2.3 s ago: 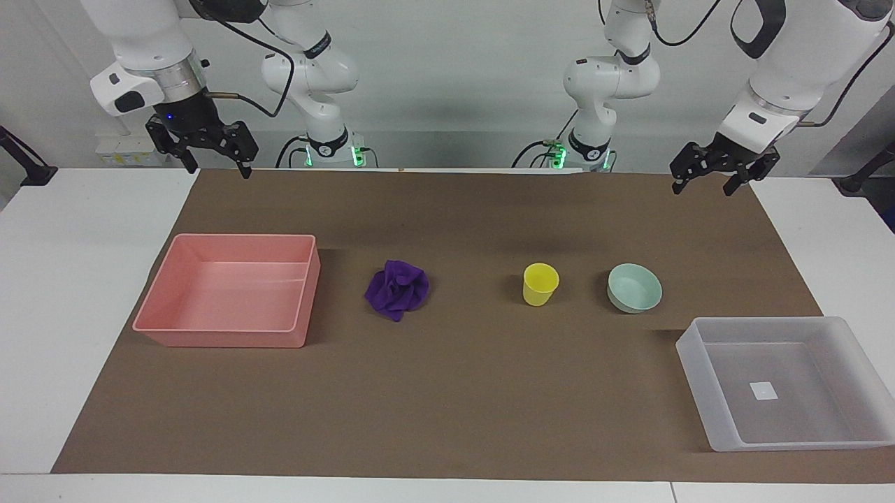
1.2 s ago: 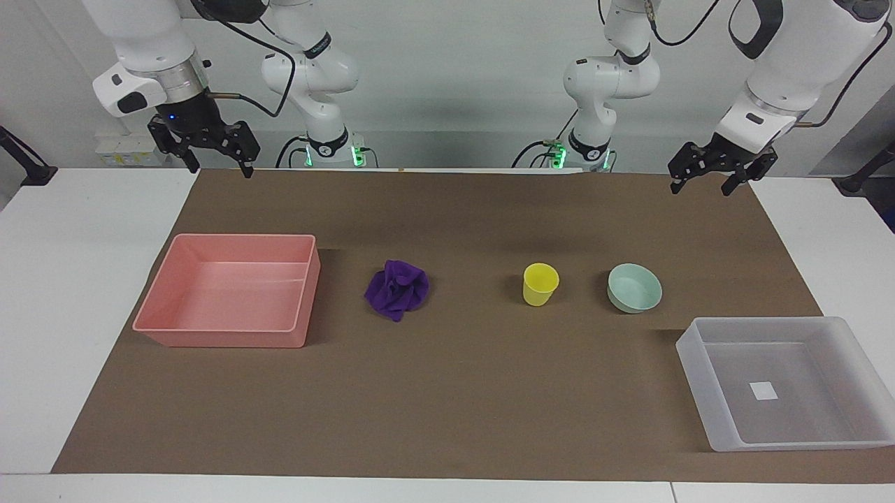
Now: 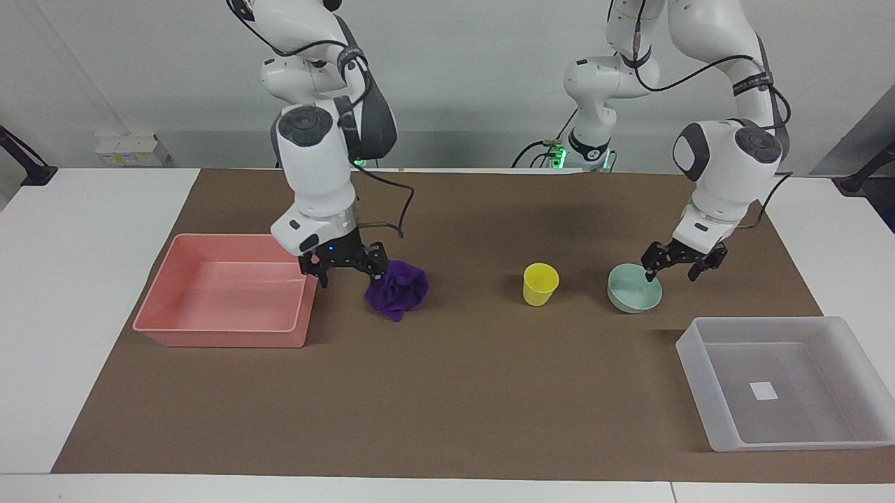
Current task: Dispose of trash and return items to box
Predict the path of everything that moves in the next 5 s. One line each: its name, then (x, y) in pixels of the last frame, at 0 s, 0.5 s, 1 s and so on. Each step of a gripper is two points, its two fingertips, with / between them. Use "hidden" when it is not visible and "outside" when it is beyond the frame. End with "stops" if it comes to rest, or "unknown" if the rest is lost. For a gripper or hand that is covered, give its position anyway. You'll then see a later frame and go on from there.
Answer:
purple cloth: (397, 289) (397, 290) (397, 293) (396, 293) (392, 284) (366, 260) (318, 210) (241, 213) (235, 256) (250, 278) (253, 285)
pale green bowl: (635, 288) (633, 288) (638, 290) (662, 295) (732, 332) (772, 374) (764, 388) stops
robot's left gripper: (642, 286)/(679, 285) (641, 292)/(661, 291) (660, 294)/(661, 294) (706, 298)/(707, 298) (774, 329)/(775, 329) (799, 377)/(800, 377) (783, 383)/(784, 383) (777, 380)/(802, 374) (733, 331)/(779, 327) (620, 278)/(663, 279) (559, 279)/(598, 279)
robot's right gripper: (362, 306)/(404, 306) (372, 306)/(411, 305) (376, 299)/(414, 298) (387, 298)/(402, 298) (385, 283)/(388, 283) (358, 248)/(361, 248) (306, 187)/(309, 188) (224, 186)/(227, 187) (214, 244)/(217, 244) (238, 269)/(240, 269) (241, 287)/(246, 287)

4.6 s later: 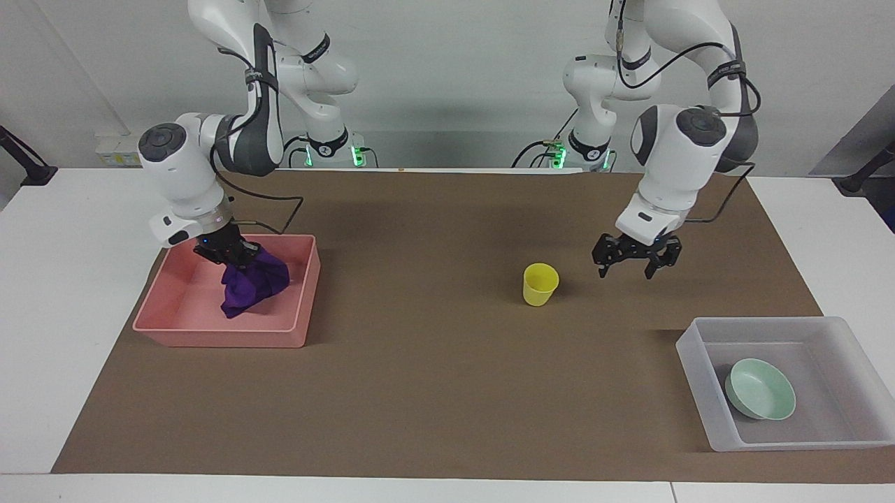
yellow cup: (540, 284) (540, 284) (540, 284) (543, 286) (628, 303) (733, 330) (773, 355) (761, 376) stops
robot's left gripper: (605, 276)/(648, 276) (556, 280)/(594, 281) (537, 287)/(564, 288) (570, 289)/(571, 289) (659, 302)/(661, 301) (762, 327)/(763, 327) (790, 364)/(791, 363) (777, 377)/(778, 377) (761, 376)/(793, 372) (711, 328)/(761, 330) (680, 255)/(731, 259)
robot's right gripper: (240, 272)/(242, 273) (239, 287)/(247, 287) (213, 277)/(253, 281) (245, 255)/(287, 260) (222, 207)/(268, 214) (200, 170)/(250, 175) stops

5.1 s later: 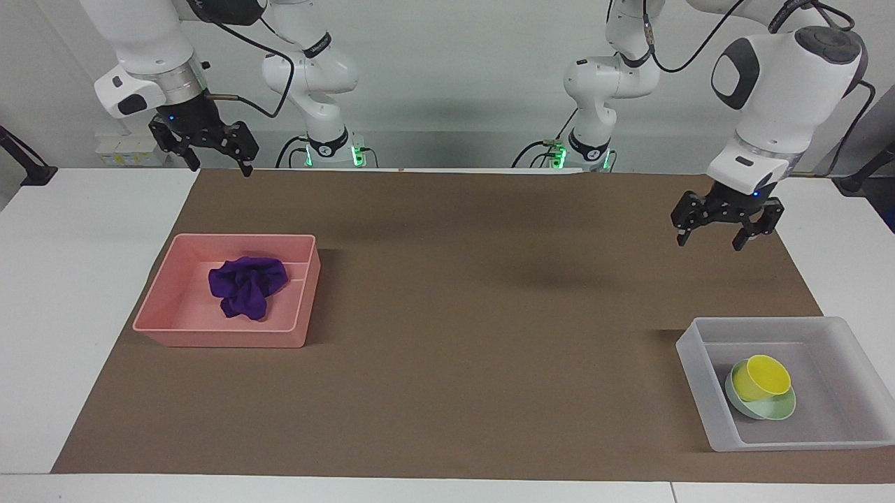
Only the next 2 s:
robot's left gripper: (683, 245)/(735, 248) (686, 211)/(737, 215) (688, 204)/(739, 208) stops

